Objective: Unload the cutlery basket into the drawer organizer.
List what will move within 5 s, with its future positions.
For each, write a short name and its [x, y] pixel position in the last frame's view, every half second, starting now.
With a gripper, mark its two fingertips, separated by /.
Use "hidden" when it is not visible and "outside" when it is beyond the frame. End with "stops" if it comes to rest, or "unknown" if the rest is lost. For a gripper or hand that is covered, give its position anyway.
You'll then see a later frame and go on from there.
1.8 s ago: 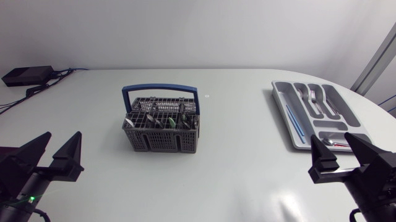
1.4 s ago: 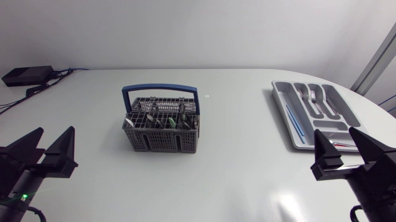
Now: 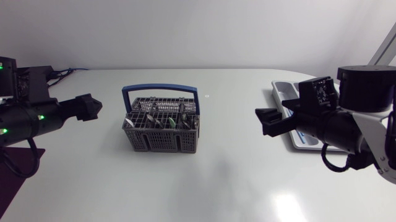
robot's left gripper: [76, 115]/[105, 109] [85, 119]/[114, 115] [90, 131]/[120, 128] [97, 126]/[129, 122] [106, 121]/[137, 111] [109, 124]/[138, 107] [116, 129]/[142, 112] [119, 127]/[143, 111] [119, 133]/[139, 120] [120, 130]/[136, 120] [125, 129]/[135, 124]
robot's right gripper: [254, 112]/[283, 104] [232, 131]/[256, 121] [219, 133]/[242, 121] [213, 137]/[237, 125] [208, 138]/[231, 124] [203, 140]/[227, 126] [200, 146]/[224, 131] [195, 154]/[219, 138] [188, 161]/[212, 143] [183, 168]/[206, 149] [180, 171]/[203, 151]

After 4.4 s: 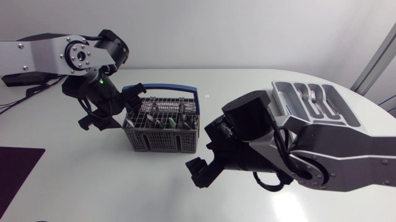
white plastic spoon: [132, 128] [132, 128] [132, 128] [132, 127] [131, 126] [129, 123] [125, 115] [124, 107] [153, 114] [182, 127] [203, 160]
robot's left gripper: [120, 130]/[136, 119] [123, 129]/[134, 123] [127, 127]/[134, 124] [129, 126]/[133, 123] [130, 124]/[131, 123] [127, 118]/[128, 117] [123, 109]/[123, 108] [116, 97]/[117, 96] [142, 101]/[143, 100] [179, 123]/[180, 123] [202, 164]/[203, 164]
robot's right gripper: [185, 167]/[208, 148] [180, 172]/[203, 151] [180, 172]/[203, 152] [179, 174]/[202, 153] [179, 175]/[202, 154] [179, 177]/[201, 156] [178, 178]/[201, 156] [182, 179]/[204, 157] [195, 175]/[218, 152] [213, 176]/[230, 149] [226, 208]/[229, 168]

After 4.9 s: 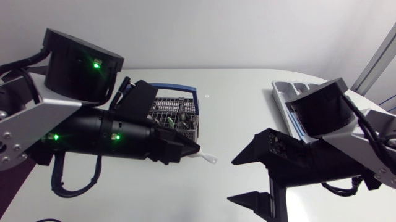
white plastic spoon: [200, 154] [213, 186] [215, 190] [216, 195] [216, 198] [223, 187] [250, 169] [283, 155] [312, 145] [334, 139] [345, 136]
robot's left gripper: [198, 155]/[199, 155] [210, 187]/[210, 188] [212, 194]/[213, 195] [211, 196]/[212, 197] [206, 184]/[220, 202] [184, 136]/[210, 137] [156, 132]/[182, 129] [132, 128]/[159, 131] [129, 130]/[156, 128] [126, 130]/[154, 122] [126, 130]/[154, 118]
robot's right gripper: [227, 203]/[233, 165] [223, 214]/[219, 175] [218, 204]/[215, 188] [216, 200]/[215, 196] [214, 205]/[214, 204] [222, 194]/[222, 194] [253, 174]/[253, 174] [284, 163]/[284, 163] [315, 149]/[315, 149] [337, 141]/[337, 141] [345, 140]/[345, 140]

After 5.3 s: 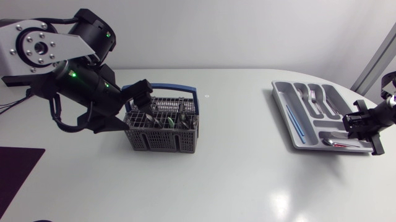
robot's left gripper: [128, 133]/[155, 119] [128, 134]/[155, 120] [121, 131]/[147, 117] [127, 131]/[150, 116] [134, 132]/[154, 118] [138, 128]/[153, 118] [143, 123]/[154, 115] [147, 123]/[155, 117] [150, 124]/[155, 121] [152, 123]/[154, 122] [153, 121]/[153, 121]
robot's right gripper: [348, 140]/[348, 140] [351, 149]/[346, 130] [329, 149]/[324, 123] [282, 166]/[278, 137] [252, 178]/[250, 147] [235, 184]/[234, 152] [229, 187]/[228, 155] [225, 191]/[224, 158] [221, 192]/[220, 159] [215, 195]/[215, 161] [215, 196]/[213, 163]

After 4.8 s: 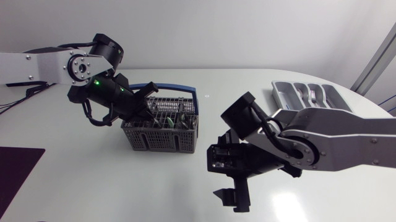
metal spoon: [153, 124] [150, 117] [143, 107] [155, 121] [168, 136] [180, 150] [189, 157] [198, 164] [201, 168] [202, 170] [215, 165]
robot's left gripper: [153, 122]/[154, 121] [149, 111]/[150, 111] [143, 101]/[144, 100] [130, 84]/[130, 83] [148, 107]/[148, 107] [178, 152]/[178, 152] [193, 170]/[194, 170] [198, 169]/[199, 170] [197, 167]/[198, 168] [190, 150]/[197, 150] [161, 105]/[170, 95]
robot's right gripper: [215, 196]/[214, 162] [214, 197]/[213, 164] [212, 201]/[211, 166] [210, 198]/[210, 163] [209, 192]/[212, 154] [202, 196]/[205, 158] [199, 193]/[200, 162] [199, 183]/[199, 166] [197, 176]/[197, 172] [196, 177]/[196, 177] [213, 174]/[213, 174]

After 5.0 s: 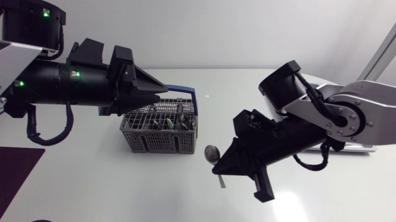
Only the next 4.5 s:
metal spoon: [215, 165] [257, 144] [283, 137] [314, 137] [333, 136] [345, 134] [337, 142] stops
robot's left gripper: [161, 105]/[170, 95] [143, 117]/[154, 111] [135, 131]/[149, 126] [139, 129]/[151, 123] [146, 125]/[156, 117] [148, 121]/[159, 113] [145, 125]/[155, 118] [143, 130]/[154, 122] [143, 133]/[153, 126] [147, 128]/[155, 122]
robot's right gripper: [213, 174]/[213, 174] [254, 153]/[254, 153] [280, 144]/[280, 144] [311, 142]/[311, 142] [335, 135]/[335, 135] [344, 138]/[344, 137] [347, 149]/[347, 134] [329, 145]/[327, 123] [279, 151]/[280, 125] [243, 165]/[245, 138]

